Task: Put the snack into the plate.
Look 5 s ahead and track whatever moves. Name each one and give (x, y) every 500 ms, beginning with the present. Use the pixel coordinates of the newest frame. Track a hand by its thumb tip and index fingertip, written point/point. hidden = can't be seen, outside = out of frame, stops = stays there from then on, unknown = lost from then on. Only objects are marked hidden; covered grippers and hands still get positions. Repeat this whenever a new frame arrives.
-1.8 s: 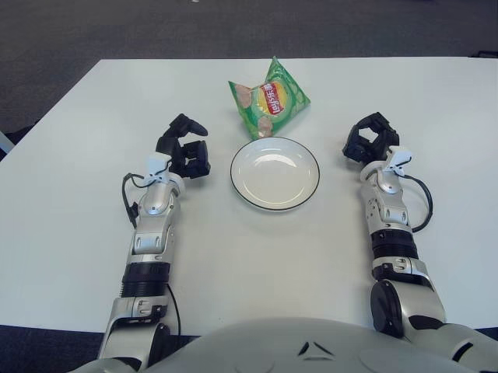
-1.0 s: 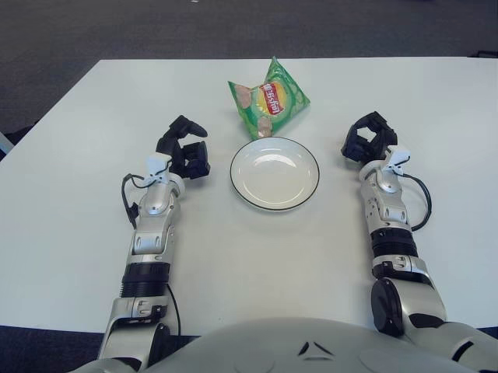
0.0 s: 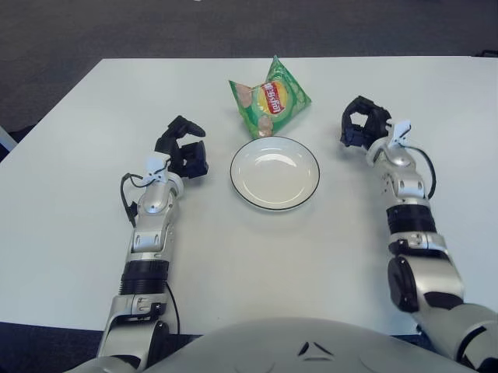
right robot hand: (346, 112)/(343, 125) (347, 89)/(349, 86) (334, 86)/(338, 76) (321, 82)/(328, 66) (301, 87)/(295, 60) (282, 95)/(264, 59) (268, 110)/(243, 73) (261, 116)/(237, 78) (262, 116)/(246, 79) (267, 114)/(256, 80) (273, 114)/(266, 81)

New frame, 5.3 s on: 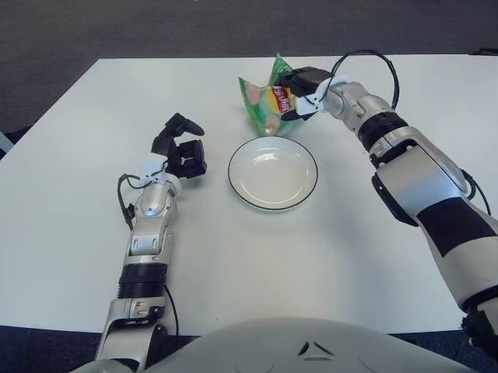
green Lay's chip bag: (276, 98) (286, 99) (295, 101) (305, 105) (314, 108) (322, 113) (330, 118) stops
right robot hand: (282, 118)/(275, 84) (289, 123)/(285, 89) (300, 126)/(295, 91) (312, 127)/(305, 93) (325, 130)/(315, 96) (340, 134)/(325, 101) (355, 138)/(335, 106) (361, 131)/(340, 99) (365, 113)/(345, 76) (360, 100)/(344, 59) (339, 110)/(323, 71)

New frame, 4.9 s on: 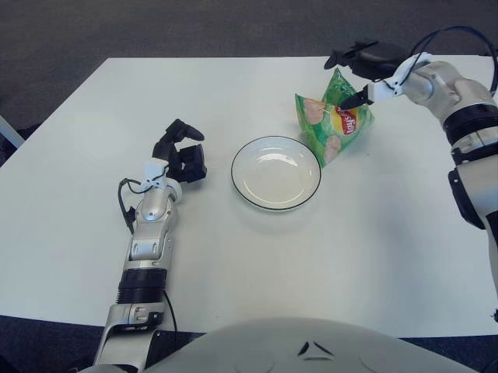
green Lay's chip bag: (332, 119) (332, 119) (332, 122) (338, 135) (342, 142) (343, 140) (341, 131) (342, 124) (331, 104) (314, 91) (291, 95)
right robot hand: (341, 106)/(325, 68) (332, 123)/(314, 87) (335, 135)/(313, 100) (340, 144)/(314, 112) (343, 150)/(316, 119) (340, 147)/(318, 116) (336, 133)/(329, 107) (340, 126)/(332, 99) (333, 109)/(325, 77) (319, 99)/(310, 63) (299, 102)/(286, 64)

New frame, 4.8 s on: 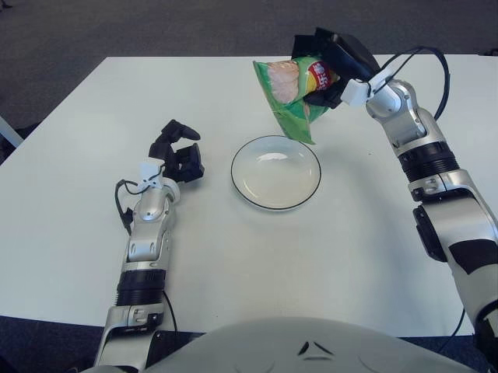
green Lay's chip bag: (298, 91) (282, 100) (273, 125) (270, 152) (277, 171) (279, 179) (273, 181) (269, 176) (264, 168) (257, 159) (253, 162)
right robot hand: (304, 99)/(293, 61) (292, 106)/(275, 68) (285, 130)/(260, 94) (285, 152)/(251, 120) (293, 168)/(253, 142) (298, 179)/(253, 153) (303, 186)/(250, 155) (307, 186)/(248, 152) (310, 179)/(250, 143) (316, 162)/(255, 124) (322, 147)/(259, 108)

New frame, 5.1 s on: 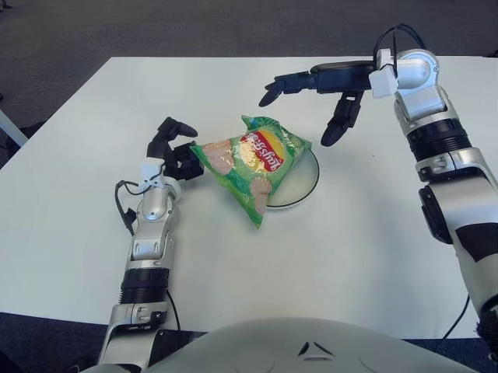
left robot hand: (194, 142)/(196, 134) (193, 142)/(196, 134) (193, 142)/(196, 134) (193, 143)/(195, 135) (191, 145)/(193, 137) (190, 147)/(192, 138) (188, 149)/(190, 141) (186, 154)/(189, 146) (184, 161)/(187, 154) stops
right robot hand: (324, 145)/(260, 105) (324, 134)/(275, 92) (324, 123)/(290, 80) (324, 116)/(304, 75) (326, 120)/(308, 99) (328, 125)/(312, 124) (329, 129)/(316, 145) (328, 134)/(317, 152) (330, 137)/(319, 155) (337, 134)/(324, 146) (338, 131)/(325, 141)

